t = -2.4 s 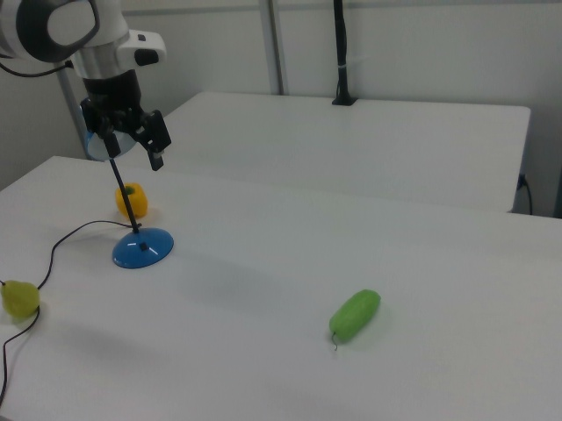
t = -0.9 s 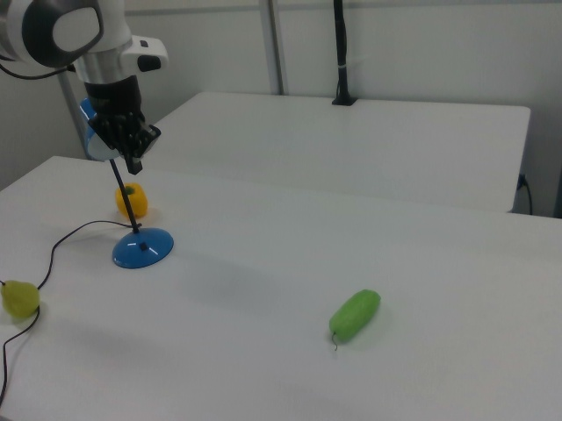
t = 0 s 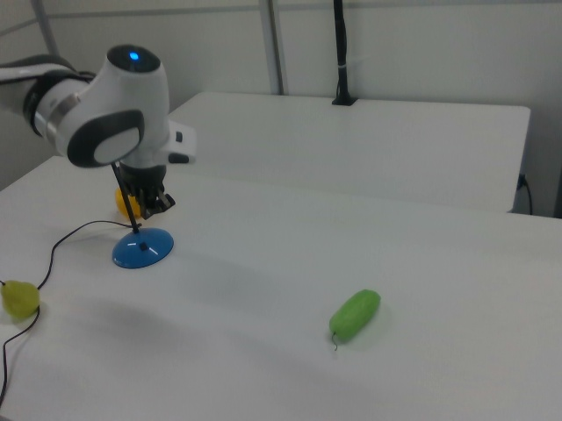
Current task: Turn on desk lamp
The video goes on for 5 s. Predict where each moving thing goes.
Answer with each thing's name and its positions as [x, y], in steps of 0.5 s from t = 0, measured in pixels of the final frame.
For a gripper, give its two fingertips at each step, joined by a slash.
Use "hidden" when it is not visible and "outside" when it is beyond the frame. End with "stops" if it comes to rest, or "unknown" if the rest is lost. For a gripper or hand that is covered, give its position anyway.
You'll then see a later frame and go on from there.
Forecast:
gripper: [148, 215]/[148, 215] [167, 227]/[166, 226] [160, 240]/[160, 240] [147, 242]/[147, 242] [147, 241]/[146, 240] [148, 241]/[148, 240] [145, 240]/[145, 240] [145, 240]/[144, 240] [144, 240]/[144, 240] [137, 239]/[137, 239] [135, 237]/[135, 237]

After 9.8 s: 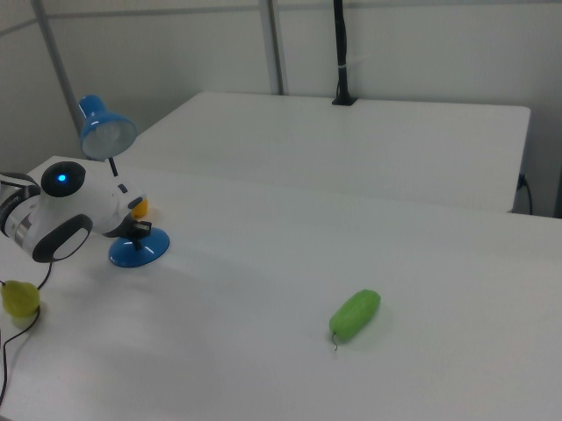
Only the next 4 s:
gripper: [136, 238]/[136, 238] [137, 239]/[136, 239] [137, 239]/[136, 239] [137, 238]/[136, 238] [130, 245]/[129, 245] [144, 261]/[143, 261] [171, 262]/[160, 259] [191, 213]/[148, 200] [164, 165]/[126, 149]

